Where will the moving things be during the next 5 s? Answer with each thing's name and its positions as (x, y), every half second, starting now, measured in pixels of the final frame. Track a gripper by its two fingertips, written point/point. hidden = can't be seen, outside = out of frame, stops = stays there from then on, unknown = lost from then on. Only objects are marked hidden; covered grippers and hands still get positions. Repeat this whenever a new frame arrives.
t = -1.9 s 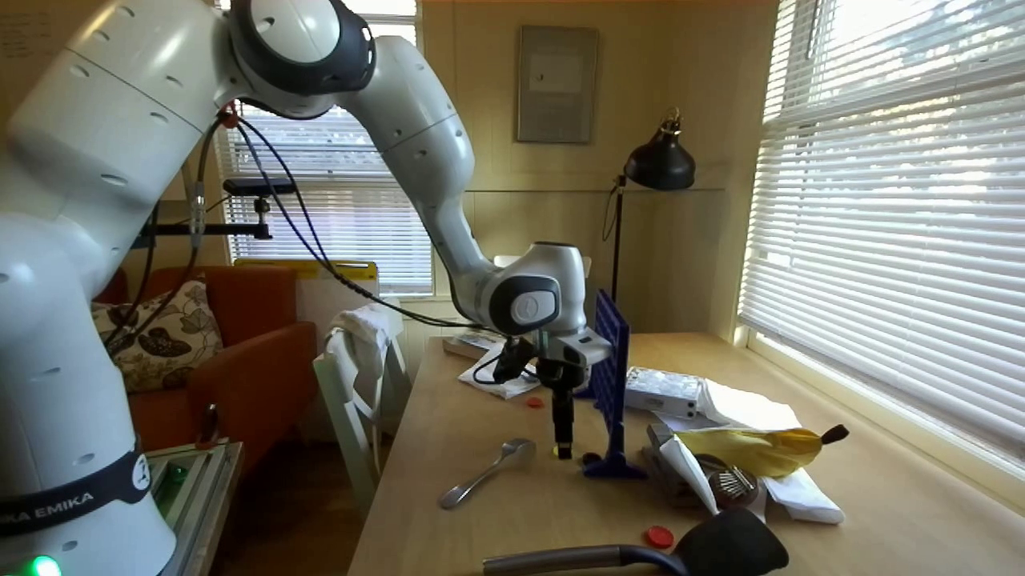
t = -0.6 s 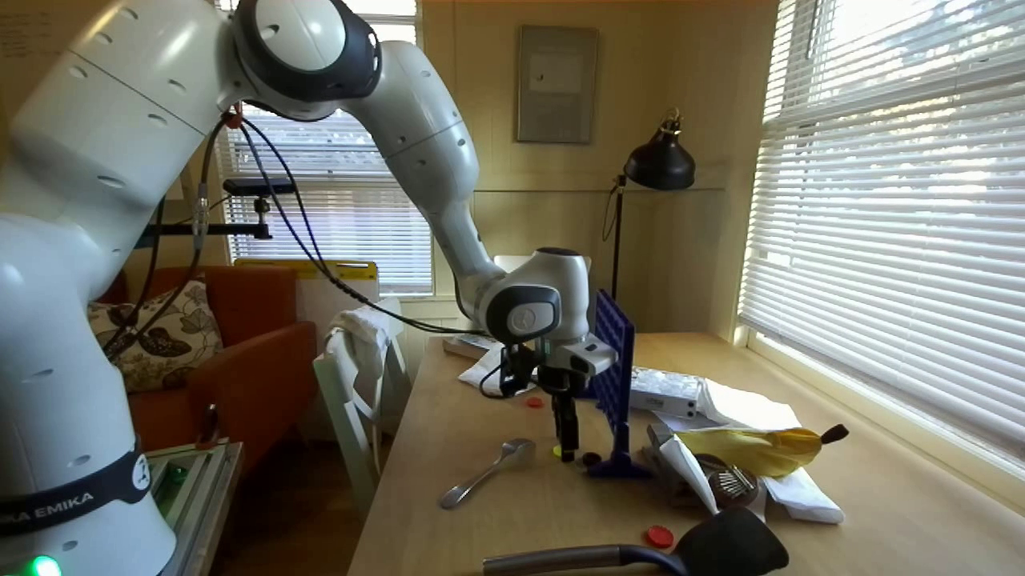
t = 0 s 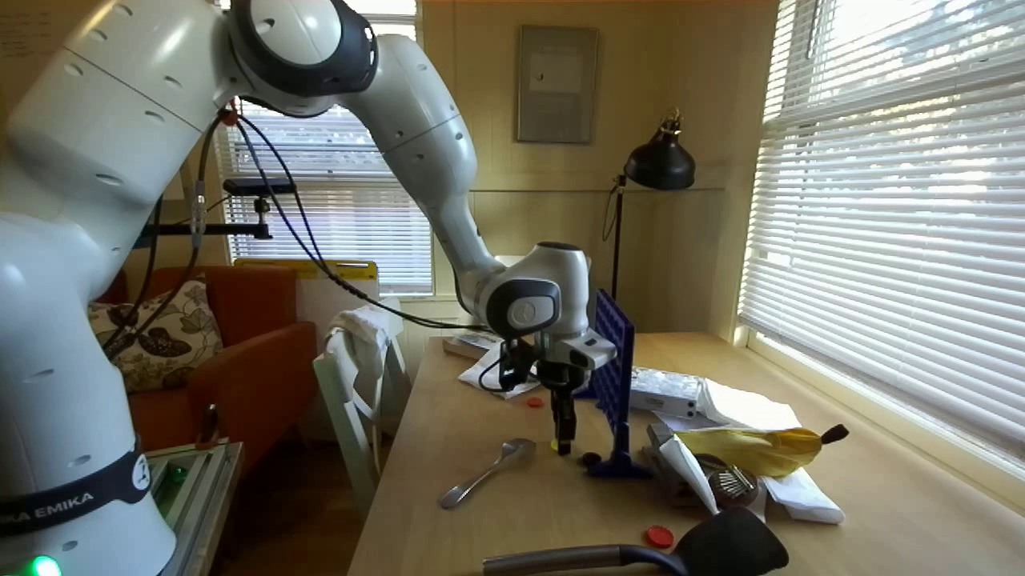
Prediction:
yellow game disc: (559, 446) (545, 419) (540, 370) (556, 335) (562, 331) (562, 332) (565, 324) (570, 308) (595, 274) (590, 268) (580, 267)
gripper: (565, 451)/(562, 440) (552, 428)/(548, 419) (545, 372)/(541, 368) (562, 333)/(558, 331) (562, 332)/(559, 328) (562, 333)/(559, 329) (562, 333)/(559, 329) (572, 310)/(569, 307) (600, 267)/(597, 265) (601, 266)/(598, 263) (584, 261)/(583, 259)

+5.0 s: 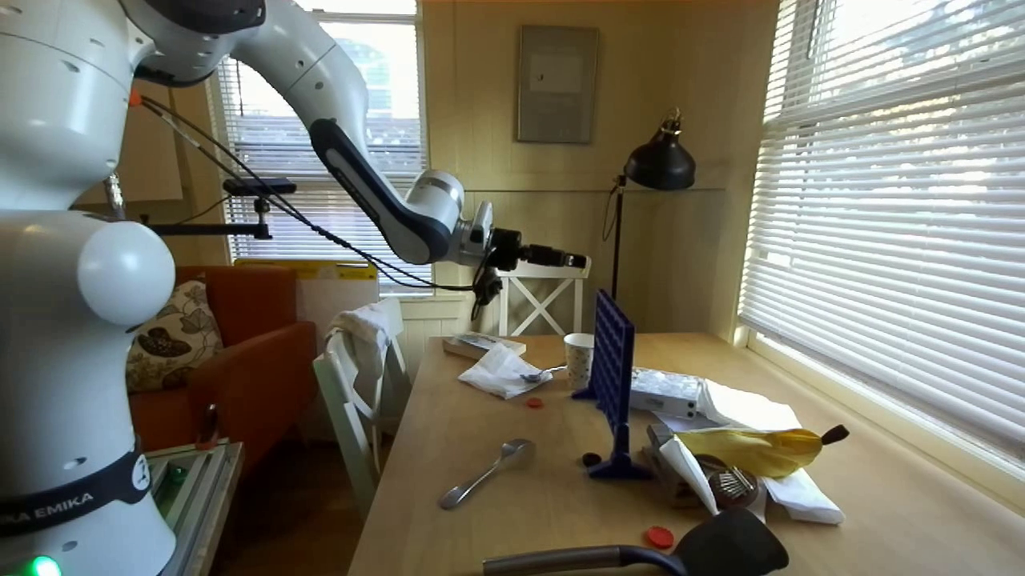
yellow game disc: (580, 267) (584, 271) (594, 281) (599, 278) (601, 278) (602, 285) stops
gripper: (584, 261)/(583, 259) (588, 267)/(588, 265) (599, 277)/(597, 275) (604, 272)/(602, 269) (606, 272)/(603, 270) (606, 283)/(603, 281) stops

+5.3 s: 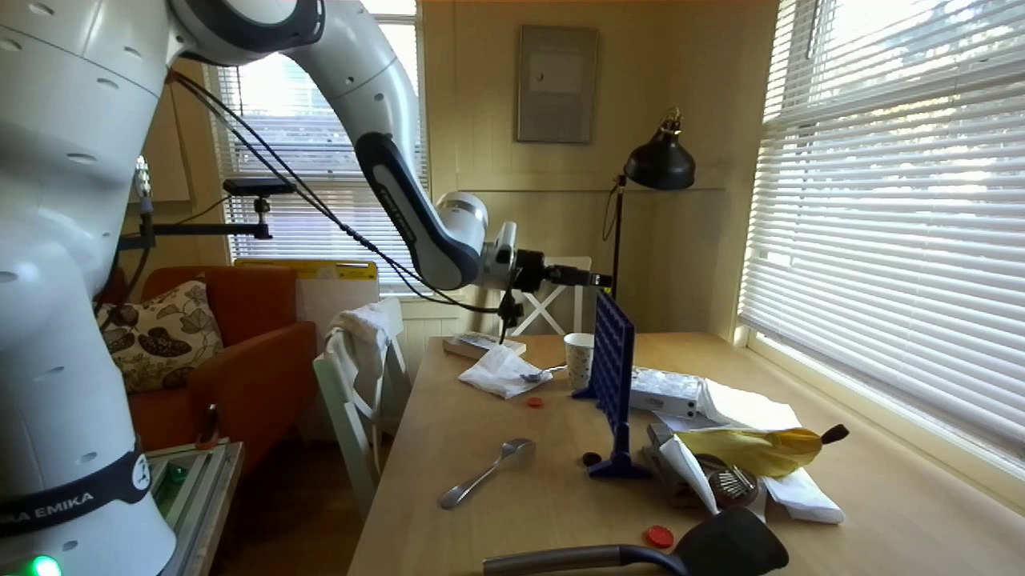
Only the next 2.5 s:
gripper: (609, 281)/(605, 280) (611, 289)/(607, 288) (611, 291)/(606, 290) (608, 289)/(599, 288) (591, 260)/(582, 261) (526, 257)/(525, 257)

